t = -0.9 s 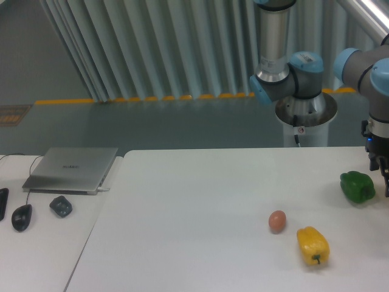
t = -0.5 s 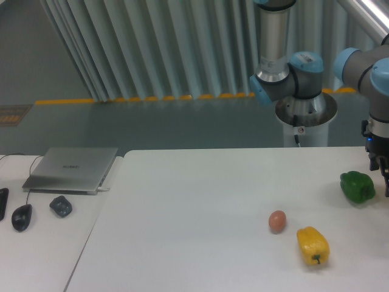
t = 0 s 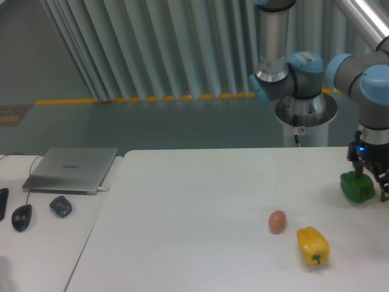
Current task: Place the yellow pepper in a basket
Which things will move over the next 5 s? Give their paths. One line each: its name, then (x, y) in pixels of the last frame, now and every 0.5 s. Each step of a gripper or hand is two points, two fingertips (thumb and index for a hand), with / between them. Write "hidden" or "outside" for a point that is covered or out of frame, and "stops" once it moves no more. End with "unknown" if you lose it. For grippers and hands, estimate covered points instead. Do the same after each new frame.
yellow bell pepper: (313, 245) (313, 245) (313, 245) (313, 245) (313, 245) (313, 245) (313, 245) (313, 245) (313, 245) (314, 245) (321, 234)
gripper: (386, 199)/(360, 178) (361, 208)/(328, 194) (342, 214)/(307, 205) (328, 226)/(293, 220) (324, 237)/(289, 232) (324, 238)/(289, 234) (327, 236)/(292, 232) (332, 238)/(297, 235) (331, 241)/(296, 238) (326, 245)/(301, 242) (330, 236)/(304, 232)

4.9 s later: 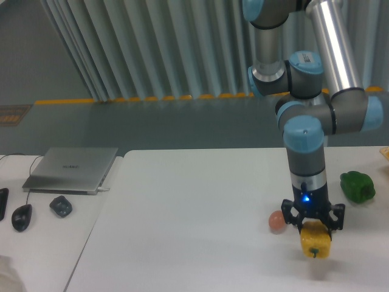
yellow bell pepper: (315, 239) (342, 217) (369, 196) (386, 181) hidden hidden hidden hidden hidden hidden hidden
black computer mouse: (21, 218) (21, 218) (21, 218) (21, 218) (20, 219) (16, 222) (16, 229) stops
human hand: outside outside outside outside (1, 224)/(5, 211) (3, 222)/(11, 211) (3, 230)/(10, 220) (2, 232)/(9, 222) (1, 232)/(8, 222) (3, 232)/(11, 220) (4, 232)/(12, 220)
gripper: (329, 239)/(302, 236) (355, 219)/(328, 214) (388, 198)/(359, 191) outside/(387, 172) outside outside outside outside outside outside outside/(388, 156)

